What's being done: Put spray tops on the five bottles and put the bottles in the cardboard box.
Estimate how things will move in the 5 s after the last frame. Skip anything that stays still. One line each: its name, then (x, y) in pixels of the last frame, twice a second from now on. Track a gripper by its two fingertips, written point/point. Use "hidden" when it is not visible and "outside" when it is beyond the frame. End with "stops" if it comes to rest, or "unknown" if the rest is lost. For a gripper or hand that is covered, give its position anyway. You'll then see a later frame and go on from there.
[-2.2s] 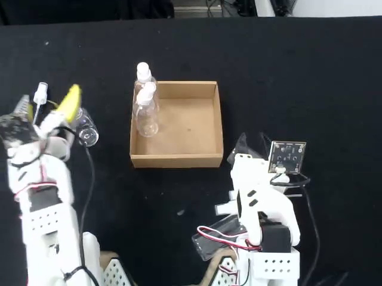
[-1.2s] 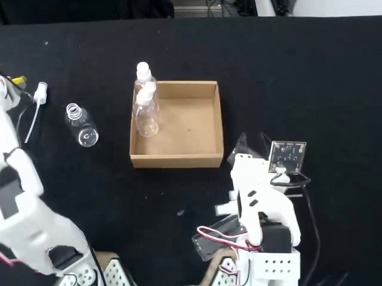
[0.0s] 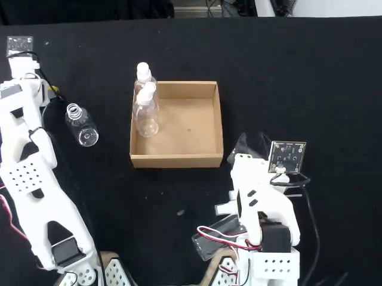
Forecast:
white spray top: hidden hidden hidden hidden hidden hidden hidden (19, 80) (28, 71) (31, 65) (43, 65)
left gripper: (33, 93)/(58, 90) (33, 94)/(47, 92) (0, 95)/(4, 94) outside outside outside outside (0, 60)/(14, 49) (4, 56)/(21, 46) (7, 49)/(24, 39) (22, 48)/(40, 38)

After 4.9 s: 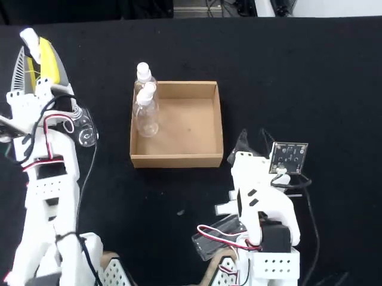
white spray top: (44, 63) (40, 70) (38, 73) (38, 72) (39, 72) (39, 71) (39, 70) (39, 69) (39, 67) (39, 63) (42, 64)
left gripper: (23, 46)/(41, 37) (19, 54)/(35, 45) (17, 57)/(33, 48) (17, 57)/(34, 47) (18, 56)/(34, 47) (18, 56)/(34, 46) (18, 55)/(33, 45) (18, 52)/(34, 43) (18, 51)/(35, 41) (18, 47)/(35, 37) (21, 47)/(37, 38)

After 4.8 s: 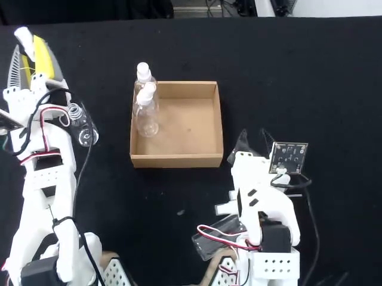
white spray top: (39, 61) (47, 69) (47, 70) (47, 70) (45, 67) (42, 63) (43, 64) (48, 68) (53, 72) (56, 75) (66, 90)
left gripper: (18, 44)/(35, 35) (25, 52)/(41, 44) (25, 53)/(42, 44) (25, 54)/(41, 45) (23, 51)/(40, 43) (21, 47)/(38, 39) (22, 48)/(39, 40) (28, 52)/(44, 44) (33, 56)/(50, 49) (36, 59)/(53, 52) (39, 64)/(66, 55)

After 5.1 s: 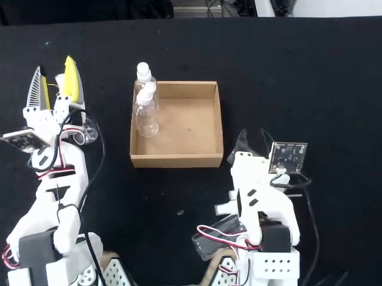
white spray top: (69, 94) (67, 81) (67, 79) (67, 79) (67, 79) (67, 79) hidden (58, 78) (56, 75) (52, 71) (50, 68)
clear plastic bottle: (82, 122) (83, 104) (83, 100) (84, 100) (84, 100) (81, 102) (72, 106) (63, 107) (60, 105) (57, 101) (54, 98)
left gripper: (40, 66)/(69, 56) (16, 81)/(38, 64) (25, 82)/(45, 66) (42, 81)/(62, 65) (56, 87)/(78, 68) (61, 94)/(83, 79) (57, 100)/(79, 91) (50, 101)/(72, 96) (48, 95)/(68, 89) (43, 88)/(65, 82) (40, 82)/(61, 76)

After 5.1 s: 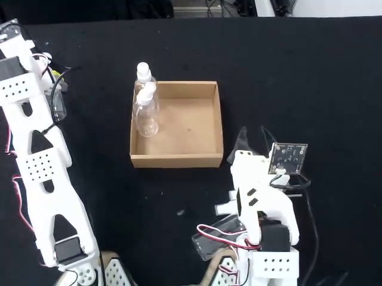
white spray top: (50, 69) (50, 69) (42, 55) (29, 32) hidden hidden (29, 12) (26, 21) (35, 30) (83, 42) (144, 59)
clear plastic bottle: (54, 98) (54, 98) (48, 87) (37, 69) (18, 64) (7, 67) (25, 83) (29, 125) (37, 149) (68, 154) (107, 158)
left gripper: (40, 82)/(61, 76) (40, 82)/(61, 76) (33, 73)/(56, 66) (20, 57)/(48, 50) (6, 50)/(33, 41) (0, 54)/(29, 43) (12, 76)/(62, 69) (10, 115)/(71, 108) (17, 135)/(78, 129) (50, 140)/(107, 142) (93, 142)/(145, 157)
right gripper: (245, 126)/(262, 126) (245, 126)/(262, 126) (245, 126)/(262, 126) (245, 126)/(262, 126) (245, 126)/(262, 126) (245, 126)/(262, 126) (250, 126)/(267, 126) (270, 120)/(291, 119) (295, 112)/(323, 110) (300, 97)/(329, 95) (302, 81)/(330, 79)

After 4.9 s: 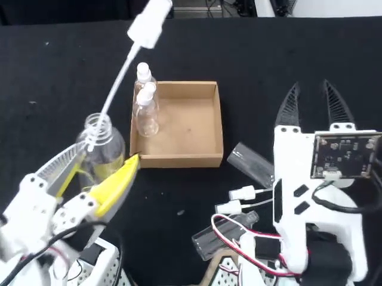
white spray top: (134, 54) (210, 95) (258, 128) (249, 116) (249, 117) (246, 119) (244, 121) (241, 123) (239, 122) (231, 117) (232, 119)
clear plastic bottle: (100, 156) (151, 170) (165, 173) stops
left gripper: (85, 141)/(138, 154) (143, 149)/(186, 177) (158, 152)/(198, 182) stops
right gripper: (297, 82)/(325, 80) (330, 73)/(361, 75) (379, 99)/(381, 110) (371, 85)/(381, 95) (349, 80)/(379, 86) (341, 83)/(373, 84) (333, 86)/(366, 81) (325, 86)/(359, 78) (307, 87)/(340, 78) (266, 111)/(295, 95) (279, 109)/(311, 93)

